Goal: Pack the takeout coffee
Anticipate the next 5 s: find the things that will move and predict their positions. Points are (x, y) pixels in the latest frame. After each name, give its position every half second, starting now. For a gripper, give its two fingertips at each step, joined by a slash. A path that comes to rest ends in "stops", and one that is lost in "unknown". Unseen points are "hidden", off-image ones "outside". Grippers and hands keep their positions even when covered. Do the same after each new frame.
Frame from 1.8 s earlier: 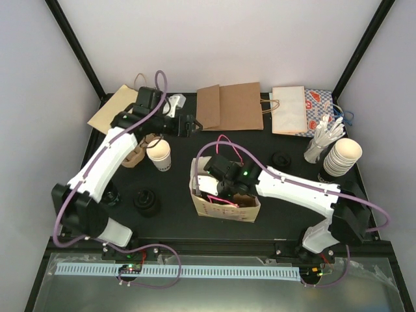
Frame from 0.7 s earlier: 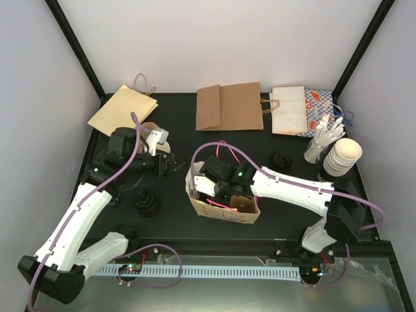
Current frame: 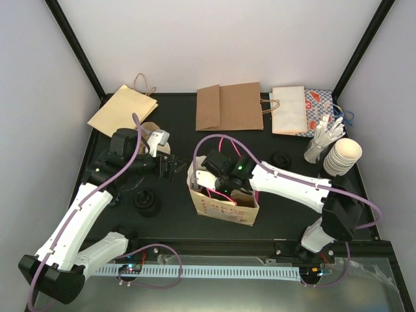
robot's left gripper: (172, 158)/(189, 163) (172, 158)/(189, 163) (173, 157)/(189, 163) (174, 158)/(190, 163) (175, 158)/(191, 163) (175, 159)/(191, 164) (175, 161)/(191, 167) (175, 162)/(191, 168) (180, 164)/(192, 169) (184, 166)/(194, 169) (185, 169)/(194, 172)
robot's right gripper: (210, 204)/(214, 186) (210, 203)/(214, 186) (204, 201)/(209, 184) (209, 203)/(214, 186) (208, 202)/(213, 185) (212, 205)/(219, 181) (212, 202)/(220, 178) (210, 197)/(219, 172) (211, 201)/(219, 177) stops

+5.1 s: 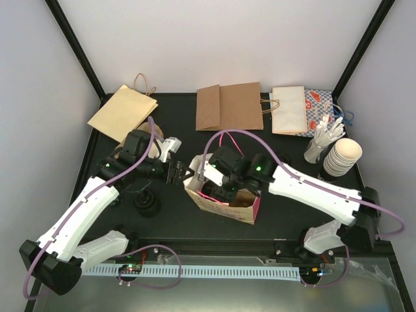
cream paper bag with pink handles: (223, 192) (224, 190) (234, 202) (228, 236) (223, 252) (221, 258) (219, 264) (220, 238) (221, 201) (220, 173) (217, 160)
lidded black coffee cup: (213, 190) (213, 189) hidden hidden (207, 254) (206, 256) (205, 258) (204, 232) (203, 198) (202, 172) (201, 165)
brown pulp cup carrier: (228, 197) (228, 196) hidden hidden (224, 266) (224, 268) (223, 270) (221, 239) (218, 198) (216, 171) hidden
robot's left gripper: (183, 170)/(194, 173) (184, 172)/(194, 175) (191, 165)/(202, 169) (198, 169)/(209, 173) (198, 177)/(210, 181) (201, 190)/(207, 200) (219, 211)/(217, 226) (226, 215)/(226, 215) (218, 175)/(218, 175) (212, 144)/(212, 144) (211, 125)/(211, 125)
robot's right gripper: (212, 199)/(221, 174) (211, 190)/(223, 164) (216, 173)/(234, 146) (223, 180)/(240, 154) (220, 182)/(237, 156) (219, 185)/(233, 166) (226, 192)/(241, 173) (234, 182)/(249, 165) (244, 165)/(266, 152) (252, 161)/(275, 151) (253, 161)/(277, 151)

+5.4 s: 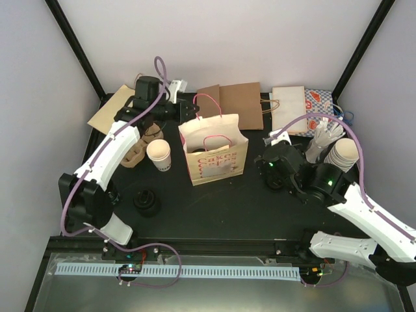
cream paper bag with pink handles: (213, 149) (209, 142) (204, 135) (198, 129) stops
robot's left gripper: (198, 109)/(198, 109) (190, 100)/(190, 100) (181, 100)/(192, 100) (145, 111)/(168, 114) (116, 163)/(141, 158) (104, 181)/(120, 173) (103, 181)/(121, 172) (104, 182)/(116, 175) (108, 182)/(114, 179) (113, 180)/(113, 180) (113, 181)/(114, 180)
robot's right gripper: (260, 157)/(288, 148) (262, 157)/(289, 148) (258, 160)/(287, 151) (251, 166)/(278, 158) (248, 172)/(274, 164) (245, 180)/(270, 174) (248, 184)/(272, 181) stops

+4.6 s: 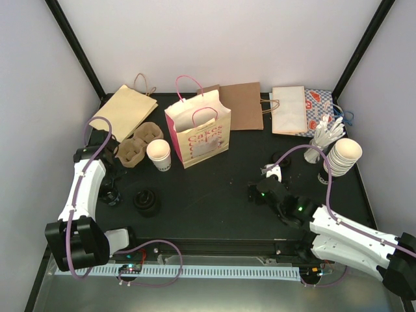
open black paper cup: (109, 192) (109, 192) (111, 190) (111, 189) (111, 189) (110, 189) (110, 189) (110, 189) (110, 187) (105, 180) (96, 167)
robot's left gripper: (112, 180)/(114, 179) (113, 181)/(114, 180) (115, 179)/(116, 179) (113, 177)/(114, 177) (113, 178)/(115, 177) (111, 180)/(119, 175) (114, 180)/(117, 178) (115, 180)/(115, 180) (112, 178)/(113, 178) (108, 173)/(108, 173) (94, 161)/(94, 161)

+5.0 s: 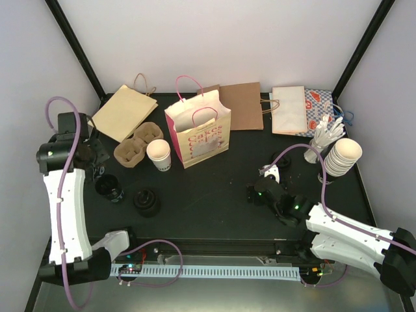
open black paper cup: (96, 166) (122, 167) (148, 168) (168, 173) (186, 176) (212, 179) (228, 183) (231, 189) (232, 194) stops
robot's left gripper: (94, 160)/(94, 160) (107, 155)/(107, 155) (141, 163)/(141, 163) (161, 170)/(161, 170) (182, 176)/(182, 176) (213, 176)/(213, 176) (229, 184)/(229, 184) (229, 187)/(230, 188) (231, 188)/(233, 190) (234, 189)/(236, 191) (233, 181)/(237, 185)
robot's right gripper: (248, 185)/(272, 182) (248, 185)/(272, 183) (247, 185)/(272, 182) (249, 183)/(274, 181) (263, 168)/(288, 172) (272, 163)/(297, 170) (274, 164)/(299, 172) (274, 165)/(298, 173) stops

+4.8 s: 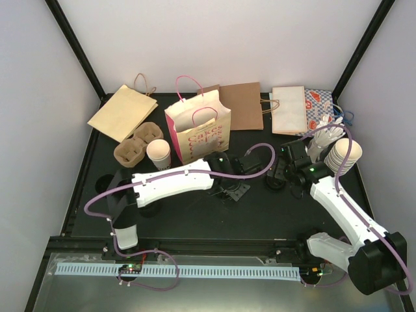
robot's left gripper: (234, 185)/(237, 188) (224, 182)/(229, 186) (209, 181)/(229, 193) (201, 179)/(221, 190) (201, 179)/(219, 191) (202, 180)/(220, 192) stops
robot's right gripper: (272, 166)/(296, 174) (271, 168)/(295, 174) (262, 174)/(286, 178) (264, 175)/(287, 179) (266, 175)/(290, 179) (269, 176)/(292, 182) (267, 174)/(289, 180) (268, 177)/(287, 182) (269, 177)/(286, 181) (269, 176)/(287, 180) (263, 172)/(282, 175)

